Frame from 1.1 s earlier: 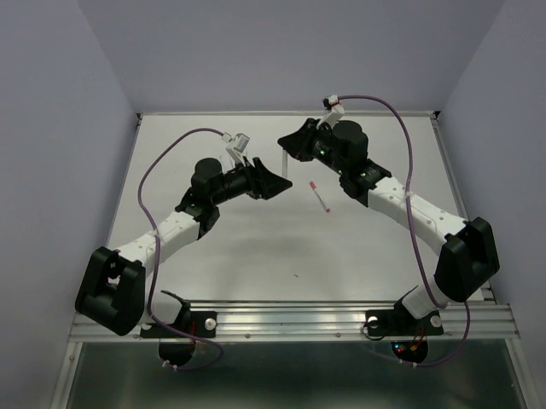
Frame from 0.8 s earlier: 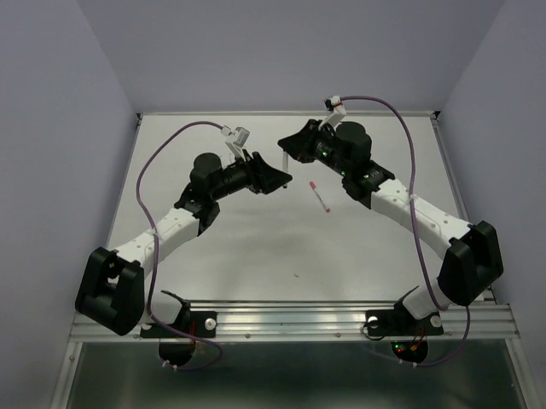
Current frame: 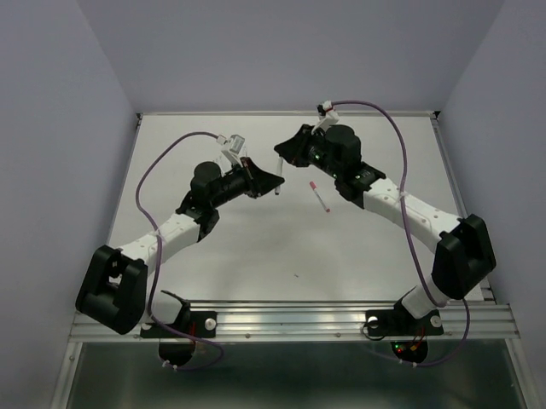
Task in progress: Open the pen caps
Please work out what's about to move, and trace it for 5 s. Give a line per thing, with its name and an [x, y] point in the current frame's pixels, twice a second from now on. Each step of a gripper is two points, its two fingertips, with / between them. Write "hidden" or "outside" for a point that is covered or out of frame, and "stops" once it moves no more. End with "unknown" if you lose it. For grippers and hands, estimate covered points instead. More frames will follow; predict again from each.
white pen with black end: [279, 175] [256, 179] [226, 185] [196, 192] [191, 192] [194, 190] [195, 191] [195, 191] [195, 191] [195, 191] hidden
white pen with pink end: [321, 199] [321, 199] [321, 199] [321, 199] [321, 199] [321, 199] [321, 199] [321, 199] [320, 199] [318, 193] [306, 173]
pink pen cap: [313, 185] [313, 185] [313, 185] [313, 185] [313, 185] [313, 185] [313, 185] [313, 185] [313, 185] [312, 179] [302, 156]
robot's left gripper: [283, 179]/[283, 179] [275, 204]/[276, 204] [221, 195]/[223, 194] [194, 196]/[196, 195] [193, 194]/[195, 193] [191, 197]/[202, 188] [188, 193]/[208, 178] [196, 194]/[217, 180] [198, 194]/[218, 179] [200, 194]/[221, 179] [252, 183]/[271, 185]
robot's right gripper: [279, 143]/[282, 143] [342, 115]/[345, 116] [340, 157]/[343, 158] [342, 168]/[346, 169] [338, 165]/[349, 168] [342, 150]/[359, 154] [333, 164]/[357, 167] [304, 180]/[328, 174] [306, 186]/[319, 181] [312, 183]/[313, 183] [299, 146]/[300, 146]

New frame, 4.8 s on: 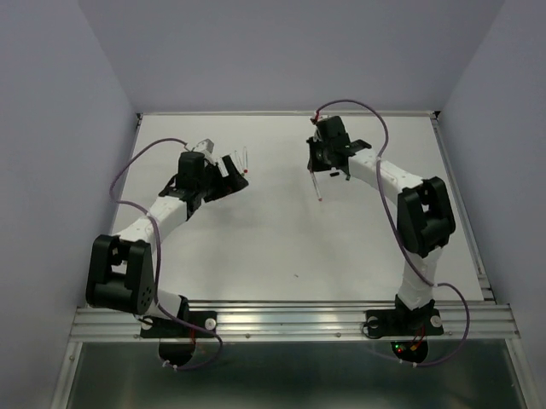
white pen with pink end: [316, 185] [299, 170] [291, 174] [290, 176] [288, 196] [265, 183] [206, 188] [190, 199] [189, 202] [190, 197] [193, 199]
pink pen cap: [311, 170] [295, 151] [288, 153] [293, 142] [313, 119] [325, 130] hidden hidden [332, 181] stops
robot's left gripper: [225, 190]/[246, 183] [271, 175]/[287, 181] [296, 174]/[302, 177] [295, 173]/[297, 173] [295, 207]/[297, 207] [269, 185]/[273, 184] [207, 195]/[210, 192] [195, 205]/[197, 203] [192, 211]/[195, 208] [191, 203]/[195, 199] [184, 205]/[198, 191]
robot's right gripper: [309, 167]/[311, 167] [290, 148]/[291, 148] [286, 148]/[286, 148] [289, 141]/[290, 141] [325, 101]/[327, 101] [331, 136]/[332, 136] [334, 174]/[335, 174] [333, 172]/[337, 172] [327, 172]/[339, 173] [320, 158]/[347, 160] [326, 153]/[354, 156]

